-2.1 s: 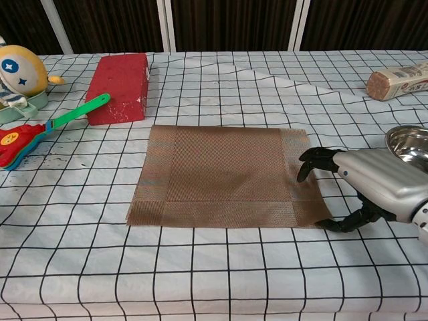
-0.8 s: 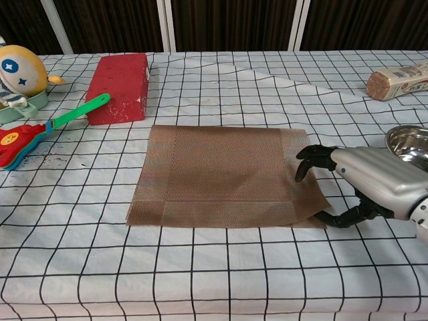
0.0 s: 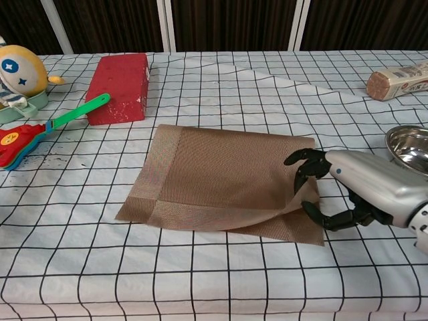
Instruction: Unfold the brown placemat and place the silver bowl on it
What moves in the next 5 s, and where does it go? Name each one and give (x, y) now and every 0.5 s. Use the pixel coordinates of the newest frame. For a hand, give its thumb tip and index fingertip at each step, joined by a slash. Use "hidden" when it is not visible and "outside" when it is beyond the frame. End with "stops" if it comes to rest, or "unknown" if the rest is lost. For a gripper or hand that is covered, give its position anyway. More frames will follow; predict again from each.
brown placemat: (230, 181) (231, 182) (237, 143) (237, 135) (241, 148) stops
left robot hand: outside outside outside outside outside outside outside outside (93, 174)/(148, 108) (137, 210)/(200, 158) (145, 219)/(210, 169)
right robot hand: (303, 204)/(296, 193) (303, 139)/(299, 122) (303, 62)/(303, 46) (289, 35)/(294, 11) (291, 53)/(299, 6) (310, 58)/(321, 0) outside outside outside outside outside

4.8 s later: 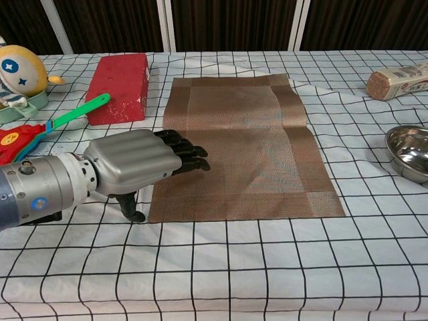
brown placemat: (240, 146) (240, 146) (242, 146) (243, 146) (243, 146) (243, 146) (243, 146) (243, 149) (241, 162) (228, 182) (185, 191)
left robot hand: (144, 218)/(209, 169) (148, 220)/(211, 170) (157, 219)/(214, 172) (172, 203)/(217, 167) (182, 198)/(203, 180) (177, 193)/(186, 183) (175, 191)/(180, 184) (179, 200)/(183, 195) (173, 221)/(179, 215) (137, 228)/(144, 222) (56, 182)/(63, 176)

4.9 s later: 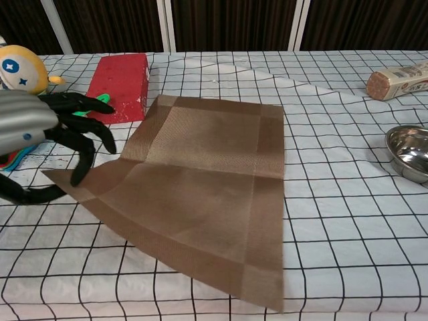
brown placemat: (197, 192) (139, 189) (119, 180) (117, 180) stops
left robot hand: (67, 190)/(74, 184) (11, 149)/(16, 142) (12, 117)/(17, 112) (31, 117)/(51, 84) outside outside outside outside outside outside outside
right robot hand: outside outside outside outside outside outside outside (314, 118)/(268, 58) (284, 144)/(241, 93) (278, 155)/(237, 111) (279, 160)/(238, 120)

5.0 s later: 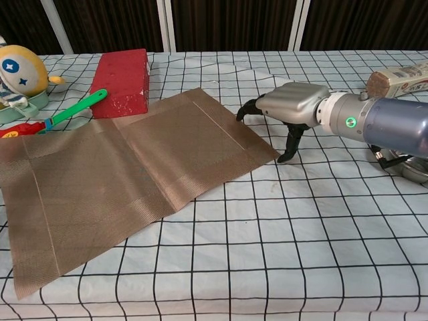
brown placemat: (115, 181) (115, 181) (115, 181) (115, 181) (116, 181) (167, 184) (189, 188) (192, 189) (203, 191) stops
right robot hand: (279, 160)/(238, 120) (277, 162)/(239, 121) (262, 156)/(232, 123) (256, 145)/(251, 141) (256, 143)/(254, 139) (300, 136)/(298, 132) (324, 148)/(323, 142) (328, 156)/(327, 150) (343, 165)/(342, 159) (346, 174)/(347, 168) (344, 191)/(344, 185)

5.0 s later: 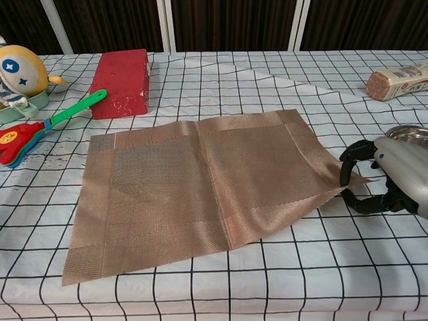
right robot hand: (344, 191)/(344, 185) (339, 205)/(339, 198) (338, 216)/(337, 208) (337, 222)/(336, 214) (338, 224)/(337, 217) (337, 236)/(329, 189) (357, 224)/(343, 141) outside outside outside (424, 177)/(413, 147)

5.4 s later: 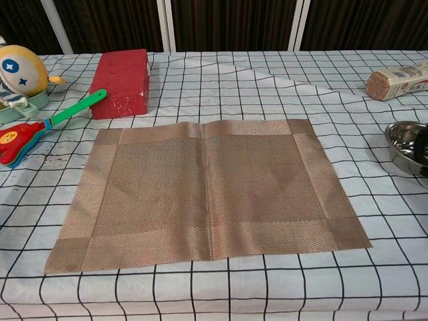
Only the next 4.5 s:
silver bowl: (423, 148) (408, 142) (379, 139) (329, 122) (246, 124) (198, 147) (193, 159) (197, 168) stops
right robot hand: (422, 171)/(419, 159) (416, 151)/(411, 142) (405, 110)/(394, 111) (356, 85)/(343, 92) (269, 87)/(258, 93) (220, 115)/(209, 119) (228, 143)/(219, 133) (248, 170)/(241, 141) (316, 170)/(305, 121) outside

